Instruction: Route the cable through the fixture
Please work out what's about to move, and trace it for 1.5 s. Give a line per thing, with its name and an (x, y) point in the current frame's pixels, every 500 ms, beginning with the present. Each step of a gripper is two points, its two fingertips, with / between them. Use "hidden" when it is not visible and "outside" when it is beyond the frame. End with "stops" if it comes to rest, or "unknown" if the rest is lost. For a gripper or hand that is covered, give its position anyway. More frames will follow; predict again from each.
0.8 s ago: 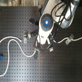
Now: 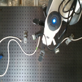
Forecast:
robot's right gripper: (51, 34)/(51, 33) (50, 34)/(50, 33) (45, 34)/(46, 33) (47, 35)/(47, 34)

